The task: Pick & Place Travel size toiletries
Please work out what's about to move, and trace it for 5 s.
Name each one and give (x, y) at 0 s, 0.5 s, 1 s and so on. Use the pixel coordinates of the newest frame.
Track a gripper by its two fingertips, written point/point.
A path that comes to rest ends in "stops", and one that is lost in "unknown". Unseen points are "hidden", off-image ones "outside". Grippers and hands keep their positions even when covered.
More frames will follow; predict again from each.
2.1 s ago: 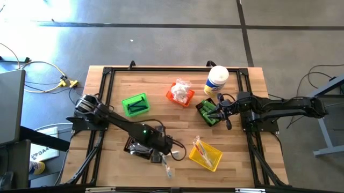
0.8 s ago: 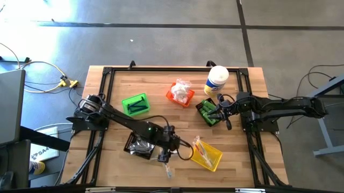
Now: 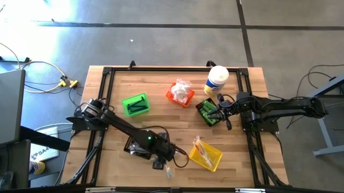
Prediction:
plastic-wrapped toothbrush: (166, 167) (167, 166) (167, 164) (168, 164) (169, 164) (168, 165) (168, 164) (168, 163) (169, 161) (169, 159) (169, 156)
robot's left gripper: (168, 149)/(166, 159) (164, 152)/(162, 161) (164, 154)/(163, 162) (166, 154)/(165, 160) (164, 157)/(163, 161) (163, 156)/(163, 161) (163, 158)/(163, 159) (162, 159)/(162, 159) (164, 157)/(164, 157) stops

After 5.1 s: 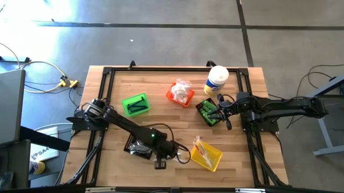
plastic-wrapped toothbrush: (169, 156) (175, 137) (181, 117) (186, 110) (187, 113) stops
robot's left gripper: (165, 156)/(165, 156) (169, 138)/(169, 138) (171, 116)/(171, 116) (177, 111)/(177, 111) (179, 115)/(179, 115) (181, 113)/(181, 113) stops
robot's right gripper: (208, 117)/(208, 115) (208, 117)/(208, 115) (208, 117)/(208, 115) (208, 116)/(207, 114) (208, 117)/(207, 115) (208, 116)/(207, 114) (204, 117)/(203, 115) (197, 115)/(197, 112) (194, 117)/(193, 108) (191, 119)/(189, 110) (188, 119)/(187, 112)

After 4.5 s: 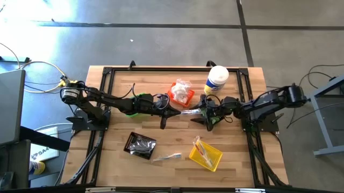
plastic-wrapped toothbrush: (188, 113) (188, 114) (188, 114) (188, 113) (188, 113) (189, 113) (198, 122) (209, 141) (211, 143) (213, 145) (212, 148)
robot's left gripper: (181, 113)/(181, 113) (181, 113)/(181, 113) (181, 113)/(181, 113) (181, 113)/(181, 113) (181, 113)/(181, 114) (179, 112)/(179, 115) (174, 111)/(174, 114) stops
robot's right gripper: (191, 119)/(189, 110) (188, 119)/(187, 112) (187, 115)/(187, 112) (187, 113)/(187, 113) (187, 113)/(187, 113) (188, 113)/(188, 113) (197, 121)/(197, 121) (208, 140)/(207, 139) (213, 146)/(213, 146) (213, 147)/(213, 146) (213, 150)/(211, 145)

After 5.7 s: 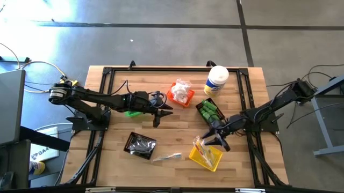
robot's left gripper: (173, 109)/(173, 113) (173, 109)/(173, 113) (173, 109)/(173, 113) (173, 110)/(173, 113) (171, 127)/(171, 131) (175, 132)/(175, 136) (173, 135)/(173, 139) (171, 146)/(172, 150) (168, 152)/(168, 156) (167, 149)/(168, 153) (166, 150)/(167, 157)
robot's right gripper: (205, 144)/(203, 139) (205, 140)/(202, 134) (215, 127)/(213, 121) (222, 122)/(220, 115) (221, 117)/(220, 111) stops

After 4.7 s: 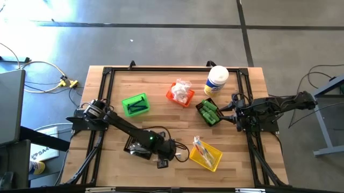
plastic-wrapped toothbrush: (167, 157) (167, 157) (167, 157) (167, 157) (167, 156) (167, 154) (169, 150) (174, 141) (173, 135) (173, 128) (174, 123)
robot's left gripper: (167, 150)/(167, 154) (167, 150)/(168, 158) (167, 151)/(168, 159) (168, 153)/(169, 161) (167, 154)/(168, 158) (168, 157)/(168, 157) (171, 153)/(171, 154) (177, 138)/(177, 139) (186, 135)/(186, 135) (176, 128)/(176, 128) (179, 123)/(179, 123)
robot's right gripper: (219, 117)/(219, 111) (219, 117)/(219, 111) (219, 117)/(219, 111) (219, 117)/(219, 111) (219, 117)/(219, 111) (219, 117)/(219, 111) (219, 117)/(219, 111) (219, 117)/(219, 111) (219, 117)/(219, 111) (219, 115)/(218, 109) (211, 117)/(210, 111)

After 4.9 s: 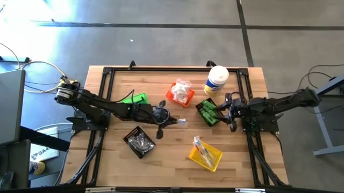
plastic-wrapped toothbrush: (174, 123) (174, 123) (174, 123) (175, 123) (177, 124) (181, 126) (182, 126) (183, 127) (183, 127) (189, 129) (196, 131)
robot's left gripper: (178, 122)/(178, 123) (179, 123)/(179, 123) (179, 123)/(179, 123) (179, 122)/(179, 123) (183, 123)/(183, 123) (187, 124)/(187, 125) (187, 124)/(187, 125) (187, 125)/(187, 125) (189, 125)/(189, 125) (188, 125)/(188, 127) (187, 122)/(186, 128)
robot's right gripper: (213, 116)/(212, 110) (202, 120)/(201, 113) (196, 126)/(195, 119) (191, 127)/(190, 120) (187, 127)/(186, 120) (187, 126)/(186, 119) (187, 127)/(186, 122) (187, 127)/(187, 124) (187, 127)/(187, 125) (187, 126)/(187, 126) (189, 125)/(189, 125)

